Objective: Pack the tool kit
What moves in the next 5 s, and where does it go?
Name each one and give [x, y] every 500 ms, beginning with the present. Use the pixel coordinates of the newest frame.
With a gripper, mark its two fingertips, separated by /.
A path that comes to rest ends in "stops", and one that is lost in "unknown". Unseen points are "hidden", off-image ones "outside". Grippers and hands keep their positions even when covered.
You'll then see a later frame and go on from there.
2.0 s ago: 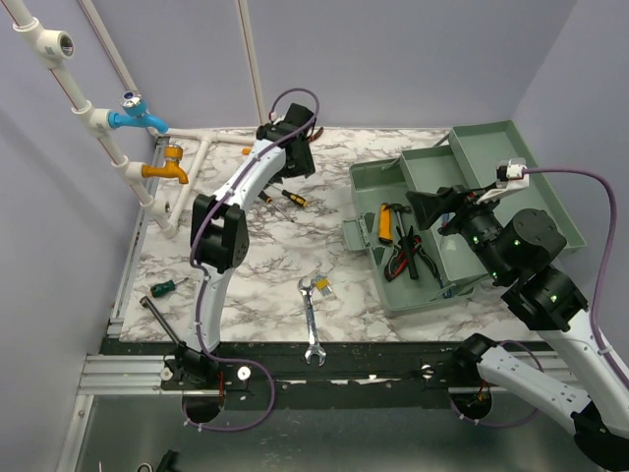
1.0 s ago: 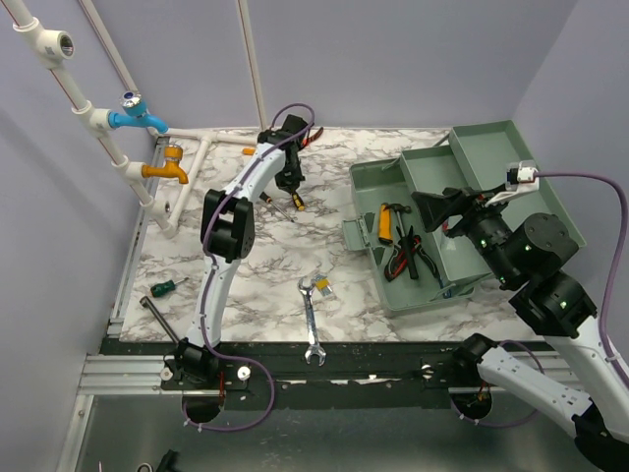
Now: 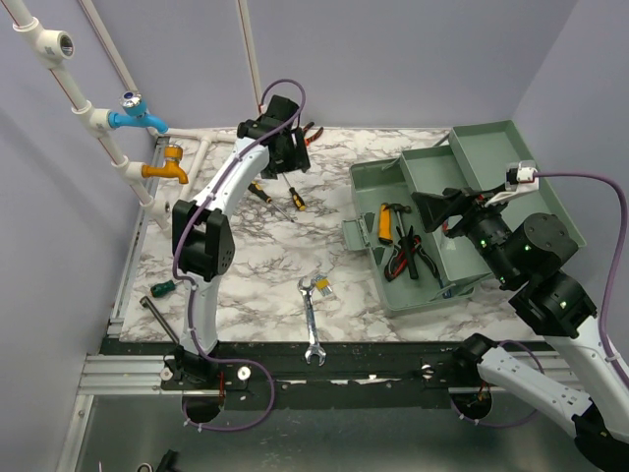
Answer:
small black and yellow screwdriver: [294, 195] [294, 195] [295, 196] [303, 191] [310, 187] [314, 188] [315, 194] [316, 202] hidden hidden hidden
robot's left gripper: [277, 176]/[302, 170] [286, 187]/[303, 183] [293, 199]/[293, 199] [280, 199]/[300, 196] [264, 210]/[290, 203] [247, 256]/[270, 248] [244, 259]/[267, 252] [244, 258]/[267, 251] [252, 264]/[273, 258] [262, 262]/[283, 259] [268, 260]/[289, 259]
robot's right gripper: [414, 191]/[444, 188] [415, 192]/[445, 188] [417, 191]/[447, 187] [408, 187]/[439, 184] [330, 187]/[357, 180] [297, 181]/[317, 171] [306, 192]/[321, 183] [314, 209]/[317, 207] [335, 173]/[341, 171] [429, 186]/[437, 185] [429, 199]/[455, 196]

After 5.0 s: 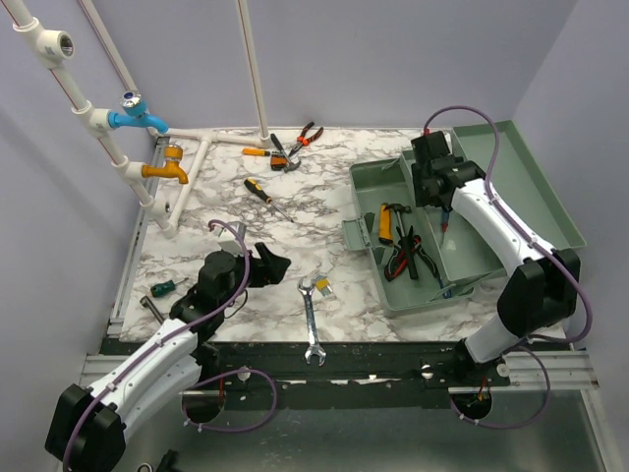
large black and yellow screwdriver: [266, 199] [266, 199] [266, 199] [266, 199] [266, 199] [269, 201] [271, 204] [277, 209] [301, 164] hidden hidden
green toolbox with clear lid: [460, 216] [460, 216] [459, 214] [453, 201] stops
robot's left gripper: [268, 260]/[289, 259] [267, 261]/[288, 261] [265, 259]/[286, 259] [235, 257]/[259, 249] [205, 257]/[228, 244] [192, 266]/[215, 256] [193, 270]/[216, 261] [195, 267]/[219, 259] [221, 268]/[243, 262] [260, 266]/[277, 263] [272, 264]/[290, 262]
robot's right gripper: [429, 199]/[456, 196] [413, 204]/[440, 203] [426, 217]/[426, 217] [406, 193]/[425, 191] [349, 171]/[369, 167] [277, 195]/[297, 187] [253, 203]/[270, 193] [275, 208]/[276, 207] [299, 161]/[302, 160] [426, 162]/[429, 162] [478, 155]/[483, 155]

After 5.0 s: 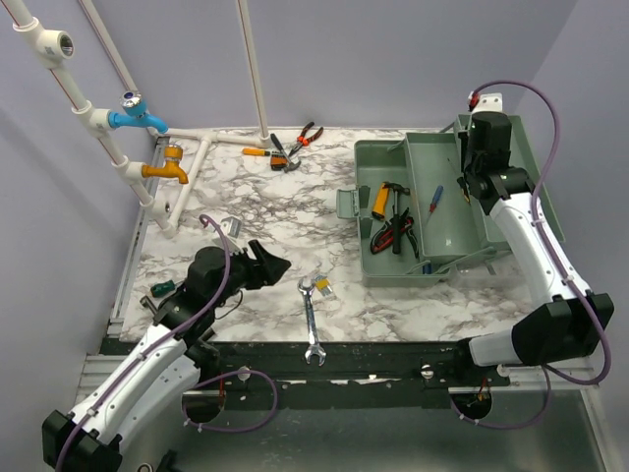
small black and yellow screwdriver: [460, 183] [460, 183] [460, 183] [460, 183] [441, 179] [408, 173] [385, 169] [385, 169] [386, 169] [386, 168] hidden
large black and yellow screwdriver: hidden [484, 180] [497, 183] [502, 184] [484, 181] [453, 176] [432, 171] [432, 172] [433, 172] [433, 172] [426, 171]
green toolbox with clear lid: [453, 201] [453, 201] [453, 201] [453, 201] [433, 199] [400, 196] [377, 194] stops
hex key set in yellow holder: [322, 285] [322, 285] [322, 285] [322, 285] [316, 286] [306, 287] [300, 287] stops
robot's left gripper: [272, 264]/[290, 262] [283, 264]/[303, 261] [324, 232]/[348, 229] [344, 233]/[369, 232] [349, 237]/[355, 237] [312, 230]/[312, 230] [285, 233]/[286, 233] [286, 233]/[288, 233] [290, 231]/[291, 231] stops
robot's right gripper: [479, 154]/[483, 154] [478, 161]/[501, 159] [482, 136]/[521, 140] [496, 129]/[536, 140] [490, 134]/[528, 146] [483, 138]/[519, 152] [496, 146]/[530, 164] [480, 191]/[503, 210] [457, 202]/[468, 215] [449, 206]/[456, 213] [457, 211]/[457, 212]

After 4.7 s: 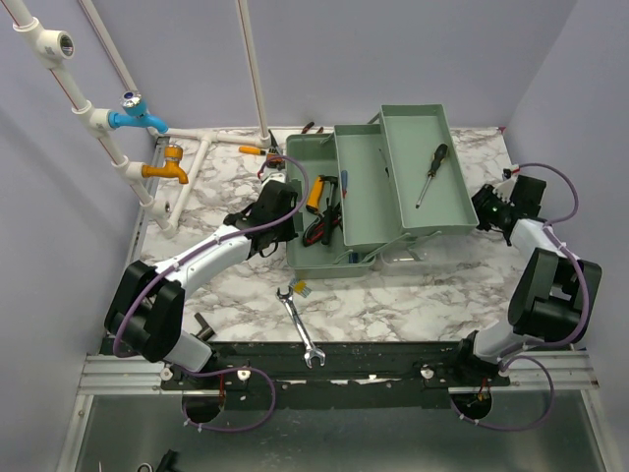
large black and yellow screwdriver: [433, 172] [421, 170] [406, 170] [383, 173] hidden hidden hidden [362, 197] stops
green toolbox with clear lid: [378, 193] [378, 192] [373, 190] [362, 188] [358, 188] [354, 195] [354, 201] [356, 203] stops
robot's left gripper: [291, 231]/[292, 230] [294, 231]/[295, 231] [297, 232]/[299, 232] [298, 232]/[299, 232] [298, 232]/[300, 232] [309, 232]/[312, 232] [310, 246]/[321, 245] [286, 232]/[298, 231] [275, 223]/[289, 217] [288, 221]/[290, 219] [307, 214]/[308, 214]
robot's right gripper: [452, 211]/[455, 214] [462, 204]/[463, 204] [457, 182]/[458, 182] [430, 166]/[431, 166] [352, 173]/[358, 170] [312, 189]/[333, 182] [328, 186]/[356, 179] [335, 188]/[367, 182] [362, 169]/[398, 168] [379, 169]/[412, 172] [377, 171]/[407, 177]

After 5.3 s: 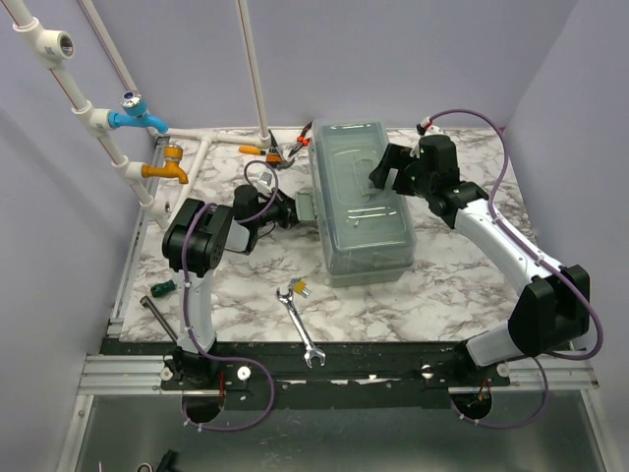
green toolbox with clear lid: [362, 203] [364, 203] [367, 202] [372, 201] stops
robot's left gripper: [316, 208]/[316, 208] [316, 208]/[316, 208] [319, 207]/[319, 207] [320, 206]/[320, 206] [320, 200]/[320, 200] [319, 199]/[320, 199] [319, 199]/[320, 199] [319, 199]/[320, 199] [329, 227]/[329, 227] [324, 222]/[324, 222] [256, 225]/[285, 221]
robot's right gripper: [371, 176]/[399, 181] [372, 175]/[401, 181] [375, 175]/[403, 180] [377, 175]/[405, 179] [380, 174]/[408, 178] [381, 173]/[409, 178] [381, 173]/[410, 178] [381, 173]/[410, 178] [381, 172]/[410, 177] [381, 177]/[412, 180] [432, 167]/[470, 176]

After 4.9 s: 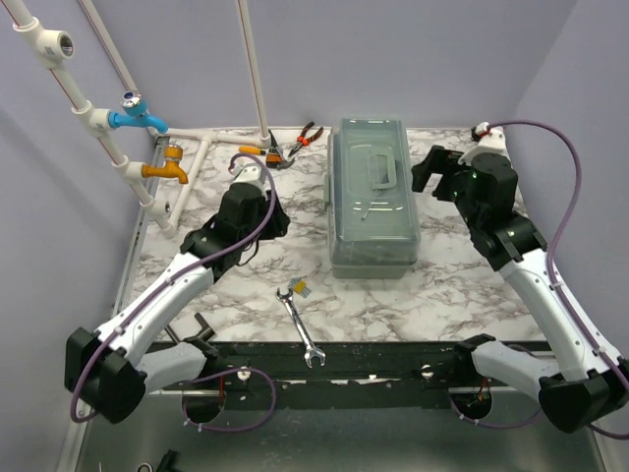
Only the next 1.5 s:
robot's left gripper: [275, 219]/[288, 218] [203, 232]/[238, 218] [193, 234]/[224, 226] [188, 216]/[219, 212]
robot's right gripper: [416, 167]/[452, 172] [464, 198]/[497, 214] [437, 221]/[469, 227] [432, 219]/[461, 225]

